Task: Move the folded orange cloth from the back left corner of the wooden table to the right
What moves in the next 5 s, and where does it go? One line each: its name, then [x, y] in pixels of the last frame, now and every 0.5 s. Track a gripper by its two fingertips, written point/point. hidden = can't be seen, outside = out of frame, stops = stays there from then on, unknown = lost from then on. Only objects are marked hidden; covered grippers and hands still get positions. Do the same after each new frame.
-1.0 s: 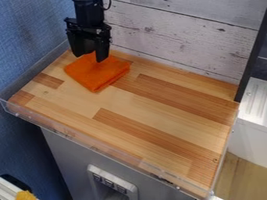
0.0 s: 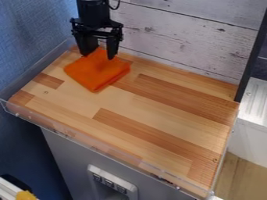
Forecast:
folded orange cloth: [97, 70] [97, 70] [97, 70] [97, 70] [97, 71] [99, 72] [111, 77] [117, 80] [122, 83] [152, 87] [170, 90]
black robot gripper: [85, 56]/[111, 59] [98, 62]/[108, 63] [106, 67]/[110, 67] [108, 72]/[112, 73] [110, 78]/[114, 78] [112, 79]/[116, 80] [121, 86]/[126, 87] [127, 89]/[131, 90] [132, 87]/[139, 88] [145, 74]/[166, 80] [153, 66]/[183, 76]

